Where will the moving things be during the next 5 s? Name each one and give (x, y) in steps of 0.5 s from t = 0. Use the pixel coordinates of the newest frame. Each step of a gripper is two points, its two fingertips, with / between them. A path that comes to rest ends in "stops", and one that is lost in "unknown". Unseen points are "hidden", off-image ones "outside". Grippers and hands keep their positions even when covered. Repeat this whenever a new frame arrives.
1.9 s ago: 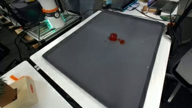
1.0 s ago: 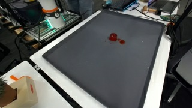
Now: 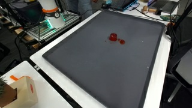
wooden skewer: hidden hidden hidden hidden hidden hidden hidden (116, 12) (115, 22) (116, 26) (116, 26)
gripper: outside outside outside outside outside outside outside (114, 11)/(115, 9) (113, 23)/(113, 21) (114, 26)/(114, 24) (114, 26)/(115, 25)

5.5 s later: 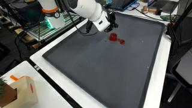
wooden skewer: (116, 26) (117, 23) (119, 19) (118, 14) (116, 11) (114, 11) (114, 11) (114, 12) (114, 15) (113, 24) (111, 27)
gripper: (115, 27)/(115, 26) (116, 24)/(116, 23) (118, 19)/(119, 18) (116, 15)/(117, 13) (114, 9)/(115, 7) (114, 8)/(115, 6) (113, 8)/(114, 7) (113, 8)/(114, 7) (114, 10)/(115, 9) (113, 19)/(115, 18) (111, 21)/(113, 22)

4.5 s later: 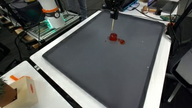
wooden skewer: (113, 24) (111, 27) (109, 30) (107, 33) (105, 36) (104, 38) (104, 40) (104, 41) (103, 41) (105, 42) (107, 41)
gripper: (113, 18)/(115, 18) (112, 21)/(113, 22) (110, 25)/(112, 26) (110, 28)/(111, 29) (108, 32)/(109, 32) (108, 34)/(109, 35) (108, 36)/(109, 37) (107, 37)/(108, 38) (107, 37)/(108, 38) (108, 37)/(109, 38) (110, 37)/(111, 37)

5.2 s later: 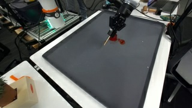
wooden skewer: (107, 40) (108, 36) (109, 32) (109, 29) (108, 27) (108, 27) (108, 27) (109, 28) (110, 30) (111, 31) (112, 31)
gripper: (110, 35)/(111, 36) (110, 32)/(111, 32) (110, 29)/(112, 28) (110, 25)/(111, 25) (109, 23)/(111, 23) (109, 23)/(111, 22) (109, 23)/(111, 23) (109, 23)/(111, 22) (112, 25)/(113, 25) (112, 27)/(112, 26) (112, 28)/(113, 27)

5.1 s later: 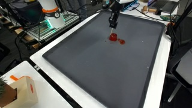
wooden skewer: (112, 32) (112, 33) (112, 34) (112, 35) (111, 36) (111, 36) (112, 36) (113, 34) (114, 32) (115, 27) (117, 20)
gripper: (113, 28)/(113, 27) (113, 29)/(114, 28) (112, 32)/(113, 31) (112, 33)/(113, 32) (112, 33)/(113, 32) (113, 33)/(113, 32) (113, 33)/(113, 32) (114, 31)/(114, 30) (115, 29)/(115, 28) (117, 24)/(117, 23) (119, 16)/(119, 15)

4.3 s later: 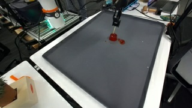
wooden skewer: (114, 30) (116, 22) (117, 16) (116, 12) (116, 12) (117, 11) (116, 14) (115, 18) (113, 21) (112, 24) hidden
gripper: (116, 26)/(116, 25) (118, 19)/(119, 17) (118, 10)/(119, 9) (117, 6)/(118, 5) (117, 6)/(117, 5) (117, 7)/(118, 6) (120, 9)/(120, 8) (118, 16)/(118, 14) (114, 18)/(114, 17) (114, 21)/(113, 20) (115, 24)/(115, 22)

